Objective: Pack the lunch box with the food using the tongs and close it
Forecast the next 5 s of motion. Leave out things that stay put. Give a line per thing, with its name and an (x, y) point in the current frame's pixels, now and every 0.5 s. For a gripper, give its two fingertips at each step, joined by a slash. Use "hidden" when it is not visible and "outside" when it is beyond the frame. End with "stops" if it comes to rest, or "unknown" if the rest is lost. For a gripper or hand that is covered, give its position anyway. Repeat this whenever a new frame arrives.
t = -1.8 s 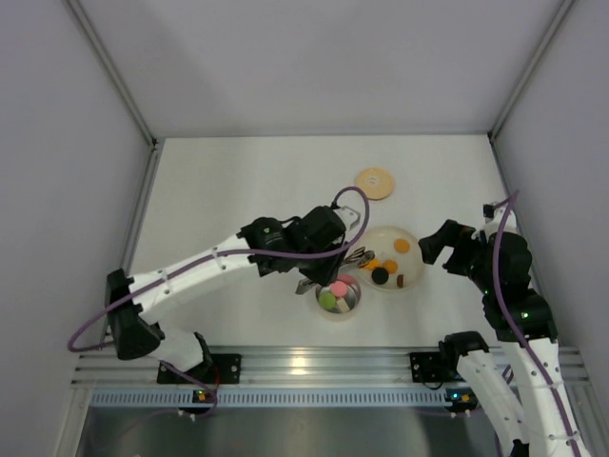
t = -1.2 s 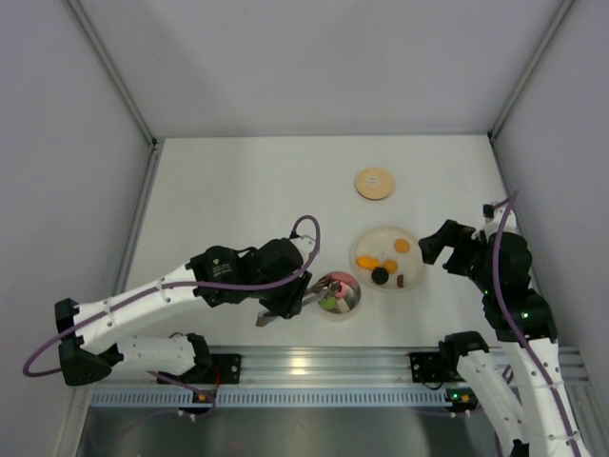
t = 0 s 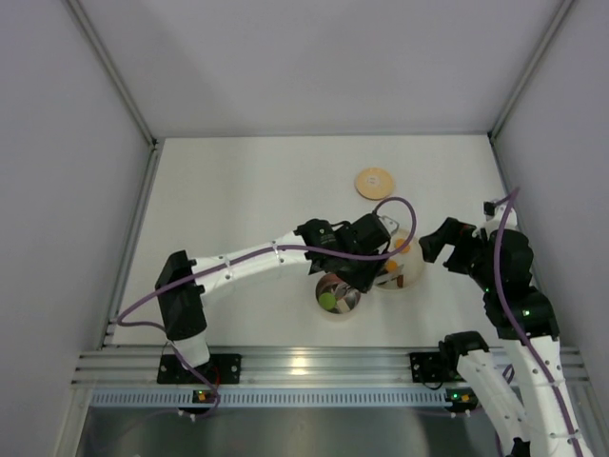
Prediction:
metal tongs: (366, 278) (374, 285) (374, 285) (373, 275) (334, 277) (303, 294) (325, 287) (363, 270) (363, 282) (361, 288) (361, 288)
rectangular brown chocolate: (400, 281) (400, 279) (399, 276) (399, 266) (363, 260) (332, 276) (326, 284) stops
robot's left gripper: (356, 278)/(369, 287) (365, 284)/(378, 293) (369, 285)/(378, 292) (370, 278)/(378, 283) (327, 274)/(336, 280) (288, 299)/(299, 306) (299, 288)/(314, 297) (349, 269)/(364, 280) (352, 274)/(366, 285) (349, 281)/(363, 292) (350, 284)/(362, 293)

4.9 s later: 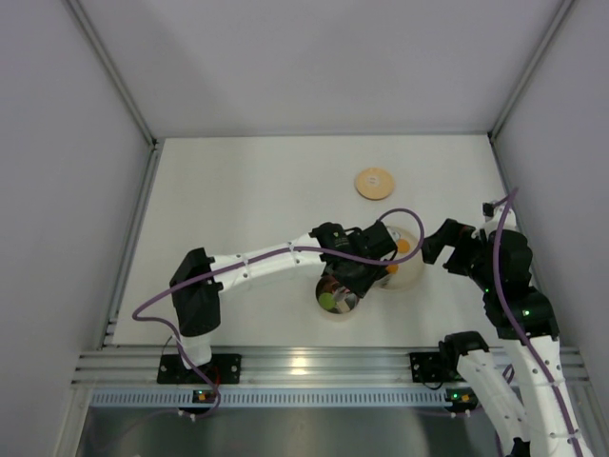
metal tongs: (361, 288) (361, 287) (356, 266) (313, 279) (310, 290) (314, 289) (351, 272) (371, 269) stops
round black cookie: (380, 275) (380, 273) (380, 252) (344, 259) (348, 284) (351, 297) stops
robot's left gripper: (350, 284)/(362, 293) (350, 282)/(361, 290) (343, 266)/(355, 274) (297, 286)/(309, 294) (297, 297)/(310, 305) (296, 295)/(312, 306) (340, 261)/(358, 273) (357, 266)/(373, 278) (361, 269)/(376, 280) stops

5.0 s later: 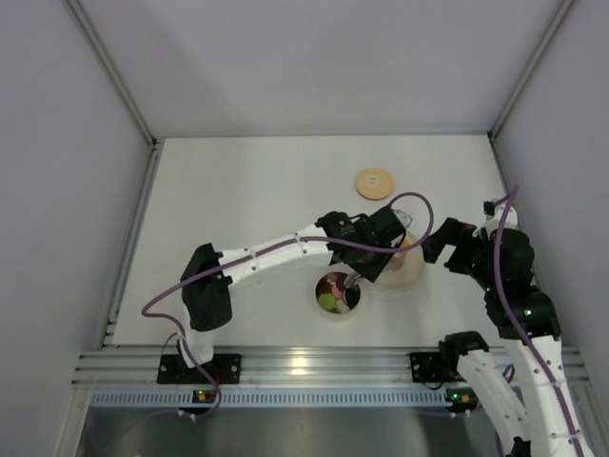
metal tongs: (374, 269) (363, 257) (314, 277) (303, 295) (323, 276) (354, 262) (354, 259) (352, 263) (350, 267) (351, 266) (350, 260)
round orange cracker: (395, 258) (386, 243) (337, 259) (328, 286) (329, 293) stops
robot's left gripper: (365, 268)/(375, 276) (353, 256)/(364, 263) (302, 278)/(314, 286) (291, 294)/(307, 304) (308, 274)/(326, 287) (340, 260)/(357, 274) (339, 255)/(355, 268) (336, 262)/(351, 275) (337, 267)/(350, 278) (339, 268)/(349, 277) (343, 259)/(353, 268)

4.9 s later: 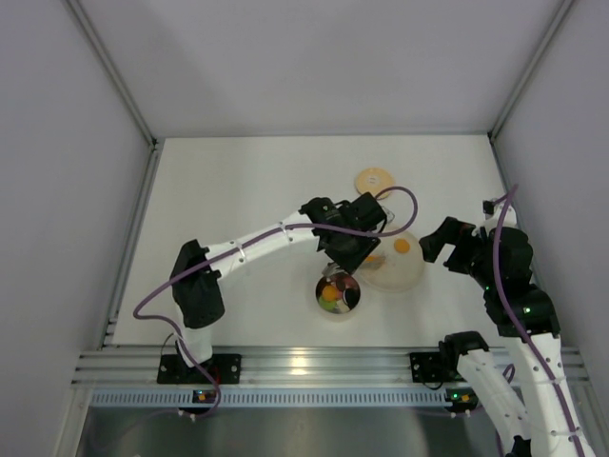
metal tongs: (353, 262) (343, 255) (323, 274) (308, 294) (316, 285) (359, 259) (384, 250) (386, 249) (386, 251) (386, 252) (376, 253)
orange fish-shaped snack: (369, 257) (364, 246) (347, 265) (333, 290) (335, 298) stops
robot's left gripper: (342, 262)/(352, 271) (340, 252)/(351, 261) (303, 272)/(314, 281) (295, 296)/(308, 307) (298, 287)/(314, 300) (351, 252)/(369, 265) (363, 245)/(380, 255) (372, 248)/(388, 258) (374, 252)/(387, 260) (375, 254)/(386, 261) (372, 243)/(384, 251)
robot's right gripper: (422, 239)/(456, 247) (422, 239)/(456, 247) (422, 239)/(456, 247) (422, 239)/(456, 247) (422, 239)/(456, 247) (428, 235)/(462, 244) (443, 234)/(479, 246) stops

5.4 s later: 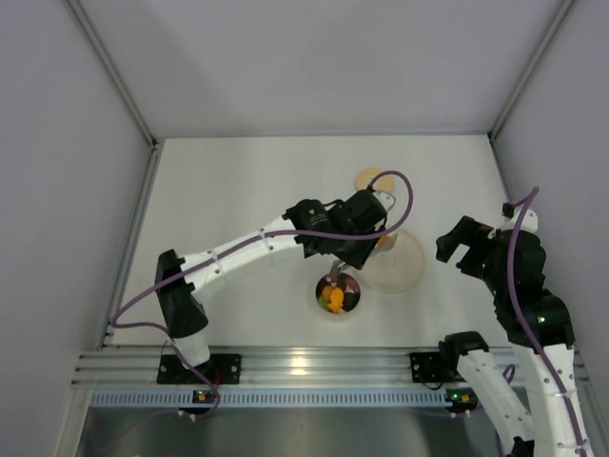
metal tongs: (363, 254) (325, 277) (310, 295) (308, 271) (301, 225) (291, 210) (287, 228) stops
round orange cracker: (383, 240) (353, 263) (345, 291) (350, 302) stops
robot's left gripper: (351, 252)/(363, 260) (305, 274)/(318, 283) (298, 298)/(311, 307) (299, 295)/(314, 306) (275, 216)/(294, 216) (275, 223)/(298, 222) (274, 233)/(302, 232) (264, 187)/(298, 184) (236, 230)/(271, 233) (236, 235)/(269, 240) (236, 234)/(270, 239)
robot's right gripper: (440, 239)/(476, 251) (437, 240)/(472, 252) (436, 239)/(471, 251) (435, 241)/(470, 253) (430, 243)/(465, 254) (425, 239)/(459, 251) (421, 235)/(454, 247) (403, 186)/(433, 200) (382, 168)/(400, 178) (383, 180)/(398, 188) (383, 184)/(395, 189)

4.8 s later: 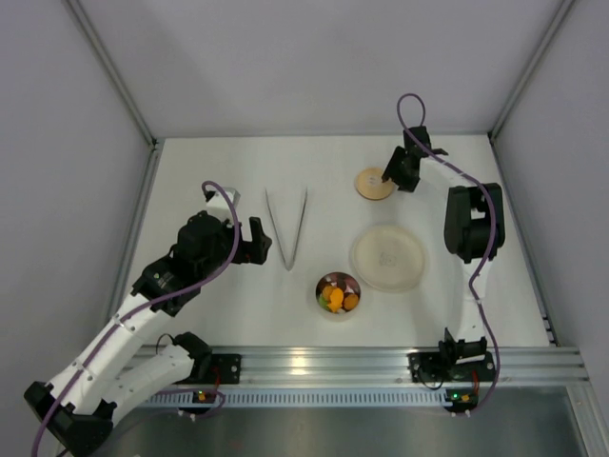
round tan lid: (375, 183) (375, 183) (370, 184) (368, 185) (367, 189) (362, 218) (343, 278) (340, 293) stops
robot's left gripper: (236, 235)/(269, 240) (236, 234)/(270, 239) (236, 234)/(270, 239) (236, 235)/(270, 240) (235, 235)/(269, 240) (239, 237)/(273, 242) (242, 238)/(275, 244) (243, 238)/(275, 244) (244, 239)/(277, 245) (261, 248)/(291, 256) (292, 278)/(321, 291)
robot's right gripper: (384, 182)/(397, 188) (382, 185)/(391, 190) (385, 188)/(386, 189) (387, 193)/(387, 193) (388, 193)/(389, 194) (384, 219)/(384, 220) (366, 275)/(366, 275) (362, 287)/(363, 287) stops

